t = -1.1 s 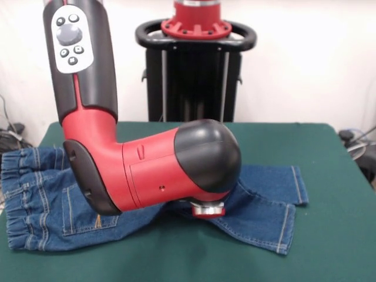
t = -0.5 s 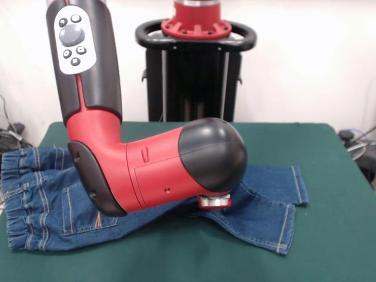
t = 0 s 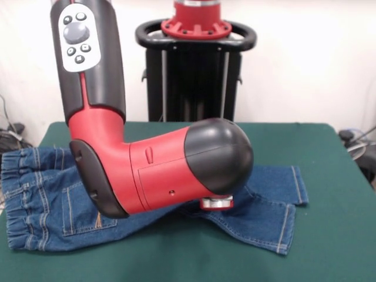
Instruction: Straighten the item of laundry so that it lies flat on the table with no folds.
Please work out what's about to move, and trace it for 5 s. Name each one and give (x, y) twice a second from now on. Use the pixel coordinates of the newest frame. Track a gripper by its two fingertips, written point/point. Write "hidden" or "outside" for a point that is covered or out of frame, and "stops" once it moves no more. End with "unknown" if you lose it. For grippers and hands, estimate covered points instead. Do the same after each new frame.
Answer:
gripper: (217, 184)/(217, 184) (212, 198)/(212, 198) (205, 217)/(205, 217) (203, 236)/(203, 236) (200, 239)/(200, 239) (198, 242)/(198, 242) (192, 251)/(192, 251) (193, 253)/(193, 253) stops

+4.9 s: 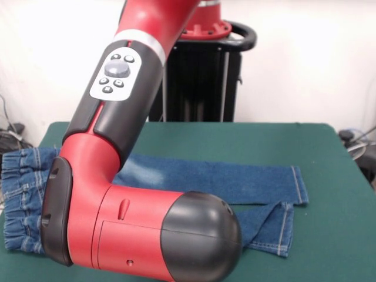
gripper: (195, 254)/(195, 254) (195, 254)/(195, 254) (195, 254)/(195, 254) (200, 231)/(196, 254) (204, 233)/(200, 256) (204, 233)/(200, 256) (211, 233)/(207, 257) (218, 231)/(214, 256) (227, 213)/(224, 240) (247, 198)/(245, 226) (282, 190)/(282, 220)

